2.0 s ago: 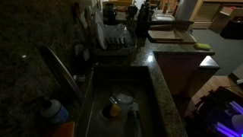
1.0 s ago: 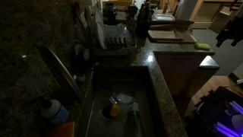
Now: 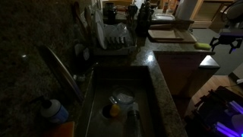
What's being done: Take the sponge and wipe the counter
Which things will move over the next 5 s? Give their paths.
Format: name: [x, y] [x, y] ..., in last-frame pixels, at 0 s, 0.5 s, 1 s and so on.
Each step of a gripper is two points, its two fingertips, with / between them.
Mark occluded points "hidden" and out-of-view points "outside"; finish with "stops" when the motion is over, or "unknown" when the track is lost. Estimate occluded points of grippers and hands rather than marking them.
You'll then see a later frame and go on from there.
gripper: [229, 53]/[213, 51] [228, 59]/[213, 57] [235, 59]/[221, 56] [232, 61]/[221, 58] [231, 54]/[224, 51] [228, 42]/[224, 38] [218, 42]/[215, 38] [203, 40]/[204, 34] [202, 41]/[201, 35] [201, 48]/[197, 43] [203, 48]/[200, 42]

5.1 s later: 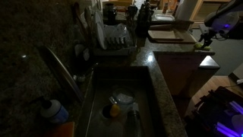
yellow-green sponge: [202, 46] [203, 46] [203, 46] [204, 46] [204, 46] [204, 47] [204, 47] [205, 46] [202, 45] [194, 38] [187, 26]
gripper: [202, 48]/[200, 42] [201, 49]/[198, 44] [201, 49]/[198, 43] [202, 49]/[199, 43] [199, 48]/[197, 42] [200, 50]/[198, 44] [200, 50]/[198, 44] [199, 48]/[198, 46] [196, 47]/[196, 46] [186, 37]/[186, 36] [182, 21]/[182, 21]

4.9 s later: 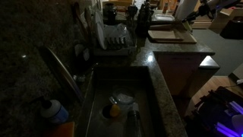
yellow-green sponge: [187, 25] [188, 30] [191, 34] [188, 39] [186, 44] [185, 48] [191, 49] [200, 49] [202, 48] [195, 37] [188, 34]
gripper: [182, 22]/[183, 21] [186, 28]/[185, 27] [188, 31]/[187, 31] [178, 46]/[178, 45] [177, 49]/[177, 49] [178, 49]/[179, 49] [183, 49]/[183, 48] [196, 49]/[196, 49] [201, 49]/[202, 48] [189, 35]/[189, 34] [182, 28]/[182, 27]

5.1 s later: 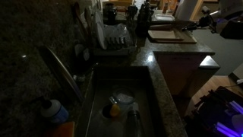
yellow-green sponge: [187, 34] [192, 42] [187, 43] [183, 44] [181, 46] [179, 48] [179, 49] [180, 49] [182, 49] [183, 49] [188, 49]
gripper: [182, 31]/[182, 31] [187, 41]/[186, 41] [181, 42]/[181, 41] [176, 43]/[176, 42] [176, 43]/[175, 42] [171, 50]/[171, 49] [171, 50]/[171, 49] [172, 50]/[172, 49] [174, 50]/[174, 49] [176, 50]/[176, 49] [180, 49]/[180, 48]

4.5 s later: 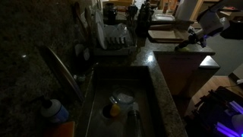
yellow-green sponge: [183, 49] [188, 49] [192, 49] [197, 49] [202, 48] [204, 48] [198, 45] [193, 43] [187, 46] [181, 47] [176, 42]
gripper: [176, 50]/[176, 49] [179, 49]/[180, 49] [185, 48]/[185, 48] [191, 48]/[192, 47] [199, 47]/[200, 46] [199, 47]/[199, 46] [195, 48]/[195, 47] [188, 39]/[188, 39] [178, 46]/[177, 45] [176, 48]/[175, 48] [171, 41]/[170, 40]

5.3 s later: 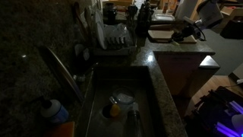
yellow-green sponge: [175, 43] [174, 46] [173, 47] [169, 48] [166, 45] [163, 43] [163, 47] [165, 49] [169, 49] stops
gripper: [169, 43]/[168, 42] [168, 46]/[167, 45] [167, 47]/[167, 45] [162, 48]/[161, 47] [158, 37]/[158, 36] [157, 40]/[156, 39] [157, 48]/[156, 47] [159, 51]/[158, 51] [162, 51]/[161, 51] stops

